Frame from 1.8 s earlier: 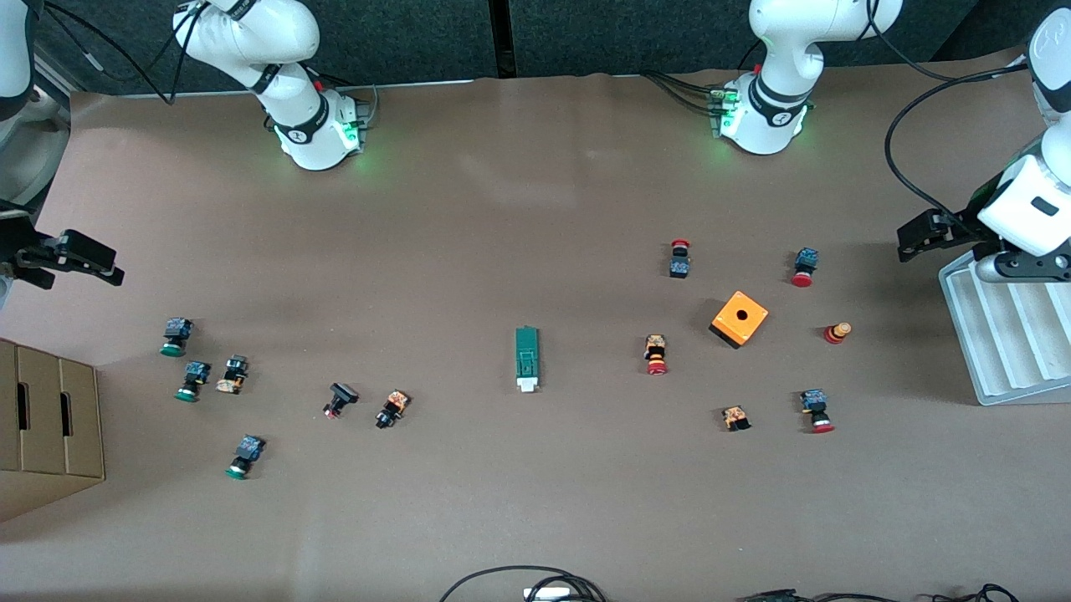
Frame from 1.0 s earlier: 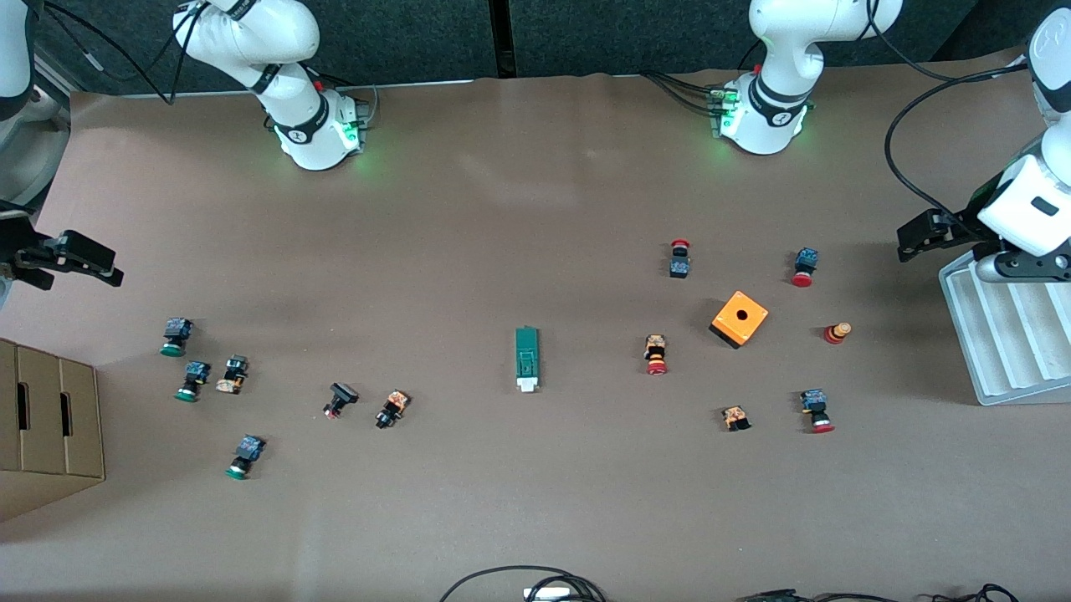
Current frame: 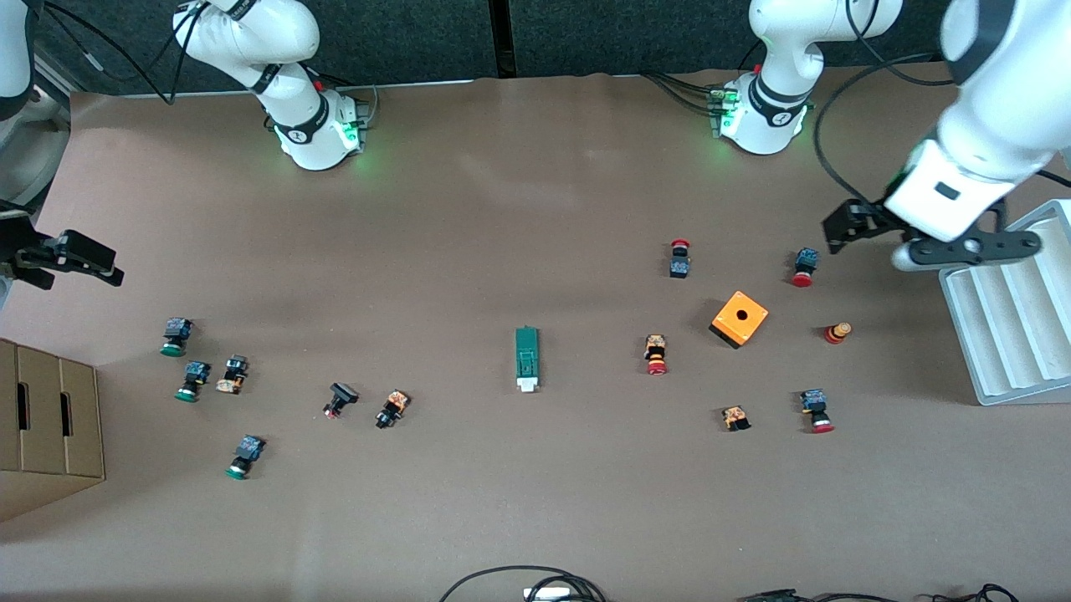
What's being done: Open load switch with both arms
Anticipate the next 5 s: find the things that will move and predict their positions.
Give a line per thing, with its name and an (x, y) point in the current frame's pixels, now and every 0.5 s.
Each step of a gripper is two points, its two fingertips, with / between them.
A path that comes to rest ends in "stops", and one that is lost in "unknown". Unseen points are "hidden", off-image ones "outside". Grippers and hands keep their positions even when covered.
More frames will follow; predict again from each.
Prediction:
robot's left gripper: (833, 250)/(901, 245) (751, 235)/(816, 225) (661, 250)/(722, 237) (589, 268)/(646, 253) (542, 265)/(594, 246) (508, 279)/(557, 265) (495, 305)/(541, 299) (497, 319)/(541, 316) (503, 331)/(544, 329) (508, 341)/(544, 340) (507, 345)/(539, 344)
robot's right gripper: (54, 286)/(118, 283) (54, 286)/(118, 283) (54, 286)/(118, 282) (54, 286)/(118, 282) (53, 286)/(117, 282) (50, 285)/(114, 283) (48, 286)/(112, 284) (65, 298)/(126, 296) (143, 320)/(199, 315) (264, 339)/(312, 353) (400, 352)/(431, 389)

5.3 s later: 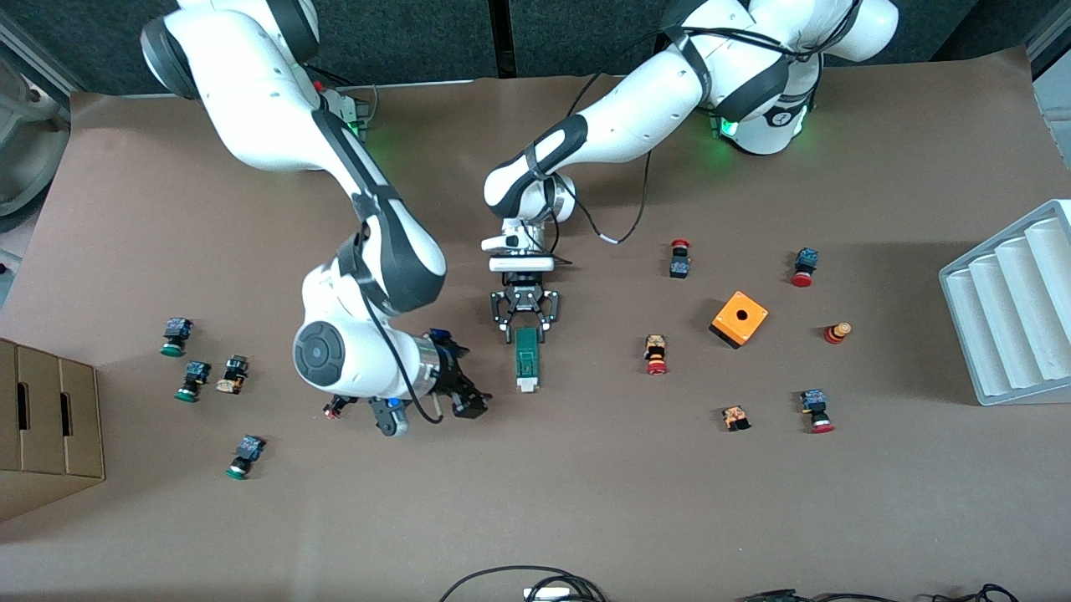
robot's right gripper: (464, 356)/(485, 398) (501, 373)/(508, 416) (526, 362)/(532, 402) (521, 363)/(526, 400) (517, 364)/(522, 399) (522, 360)/(527, 394) stops

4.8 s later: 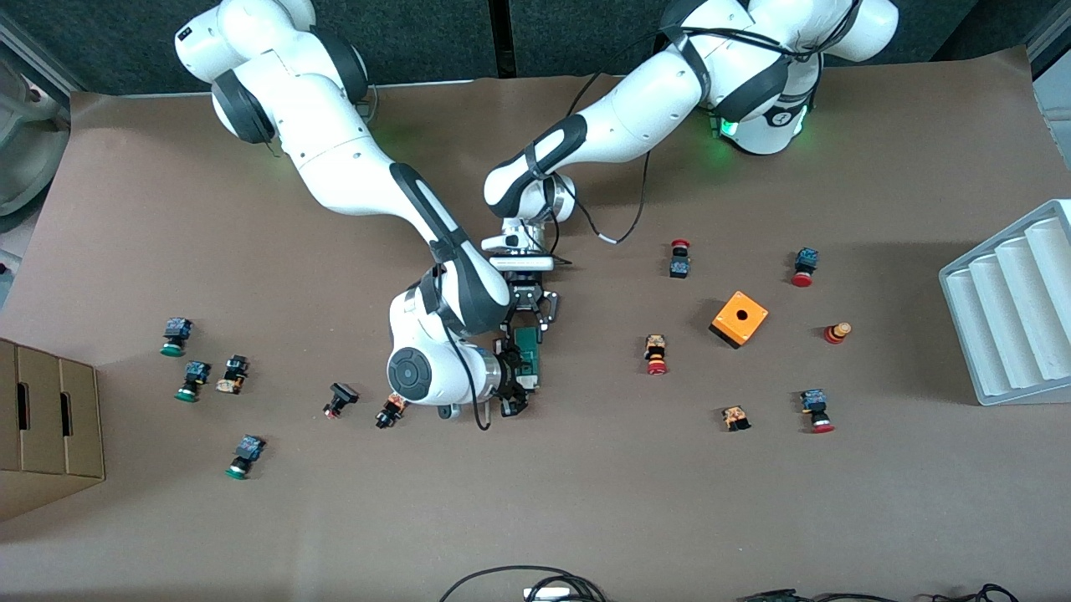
robot's right gripper: (527, 364)/(530, 388) (527, 363)/(530, 386) (528, 355)/(532, 379) (530, 351)/(534, 370) (529, 348)/(533, 368) (528, 347)/(531, 365) (526, 347)/(529, 361) (525, 343)/(528, 357) (525, 337)/(529, 351) stops

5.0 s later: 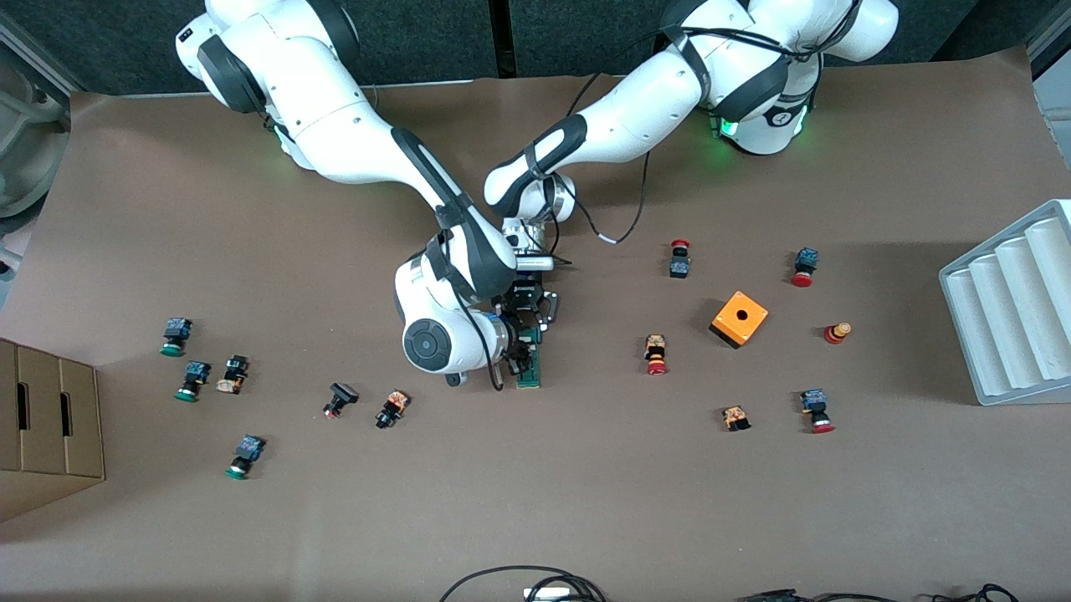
robot's left gripper: (510, 347)/(537, 346) (510, 347)/(537, 346) (510, 347)/(537, 346) (509, 346)/(538, 346) (503, 343)/(545, 343) (501, 340)/(543, 337) (499, 336)/(542, 334) (500, 321)/(542, 323) (504, 310)/(549, 317) (524, 292)/(572, 302) (576, 283)/(633, 295)
robot's right gripper: (524, 329)/(528, 342) (522, 329)/(526, 342) (519, 327)/(525, 348) (466, 330)/(485, 375) (348, 320)/(387, 355) (165, 273)/(213, 288) (67, 255)/(124, 252) (81, 275)/(140, 268) (75, 283)/(137, 276) (68, 281)/(131, 275) (64, 284)/(127, 278)

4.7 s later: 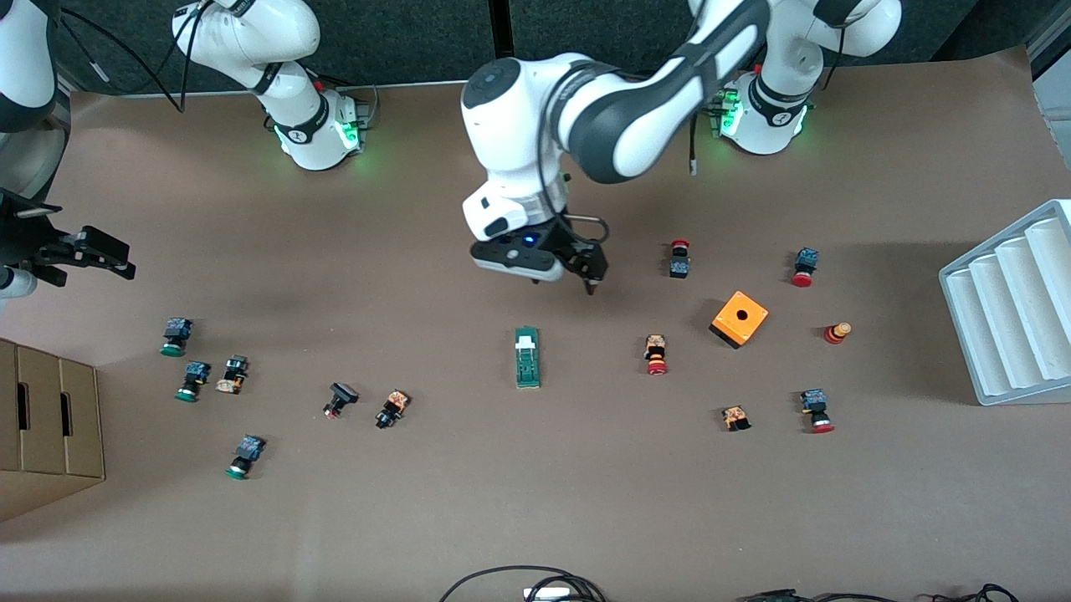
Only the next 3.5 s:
robot's left gripper: (538, 283)/(588, 293) (611, 275)/(673, 286) (703, 277)/(772, 287) (803, 283)/(875, 293) (877, 262)/(947, 270) (871, 255)/(940, 263) stops

